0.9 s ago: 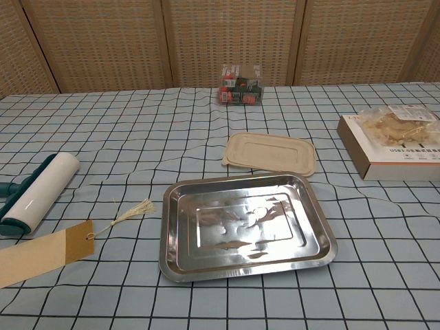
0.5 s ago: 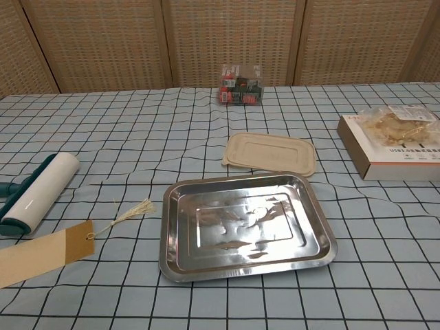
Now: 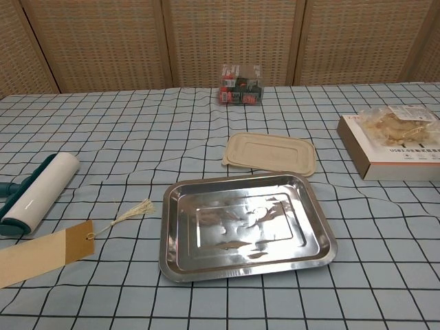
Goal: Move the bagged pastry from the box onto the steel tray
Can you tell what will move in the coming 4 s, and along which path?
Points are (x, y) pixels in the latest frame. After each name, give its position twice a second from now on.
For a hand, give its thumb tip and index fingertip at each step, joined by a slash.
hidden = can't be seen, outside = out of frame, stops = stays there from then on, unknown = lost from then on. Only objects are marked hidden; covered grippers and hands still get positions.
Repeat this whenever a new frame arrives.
pastry in clear plastic bag: (401, 126) (401, 126) (401, 126) (401, 126) (378, 125) (300, 141) (254, 184) (249, 205) (249, 208)
five-fingered robot hand: outside (439, 129)/(423, 58) (421, 134)/(400, 78) (405, 141)/(388, 101) (372, 137)/(364, 108) (296, 155)/(284, 120) (258, 195)/(234, 153) (268, 185)/(230, 114) (362, 164)/(325, 78)

